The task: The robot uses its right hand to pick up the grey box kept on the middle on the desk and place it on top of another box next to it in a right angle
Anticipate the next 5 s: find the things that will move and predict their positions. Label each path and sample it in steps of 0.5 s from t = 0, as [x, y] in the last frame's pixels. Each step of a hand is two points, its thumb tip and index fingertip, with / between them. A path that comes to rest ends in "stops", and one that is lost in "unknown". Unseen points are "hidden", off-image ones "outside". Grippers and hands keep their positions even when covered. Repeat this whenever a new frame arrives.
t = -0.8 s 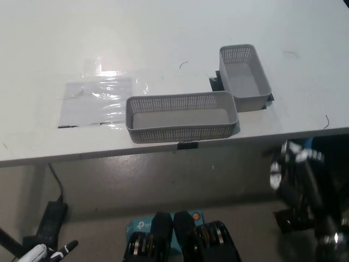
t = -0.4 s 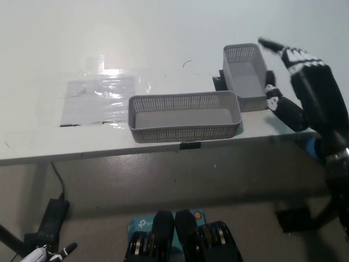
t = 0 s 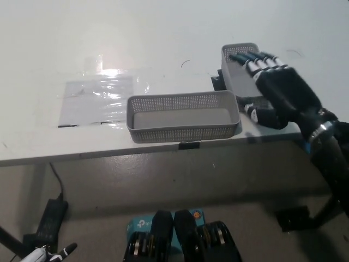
small grey perforated box: [246, 77] [246, 77] [246, 77] [247, 77] [249, 75] [247, 77] [264, 80] [273, 85] [288, 23] [243, 27] [197, 67]
left hand: [76, 245]/[47, 261] [75, 249]/[45, 261] [73, 250]/[44, 261] [71, 250]/[42, 261] [69, 251]/[40, 261] [67, 250]/[39, 261] [67, 248]/[39, 261] [68, 249]/[39, 261] [67, 250]/[38, 261] [66, 250]/[38, 261] [66, 239]/[35, 261]
right hand: [238, 99]/[230, 57] [256, 114]/[240, 84] [256, 114]/[238, 87] [255, 110]/[237, 85] [261, 109]/[244, 88] [246, 109]/[234, 90] [246, 110]/[239, 95] [253, 110]/[248, 97] [262, 56]/[263, 37] [223, 64]/[221, 43] [187, 103]/[180, 88]

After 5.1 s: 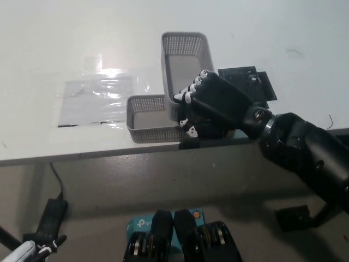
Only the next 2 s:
small grey perforated box: [189, 76] [194, 91] [197, 97] [195, 97] [177, 99]
right hand: [181, 112]/[172, 98] [185, 118]/[177, 105] [189, 127]/[182, 115] [185, 126]/[177, 115] [165, 145]/[149, 100]

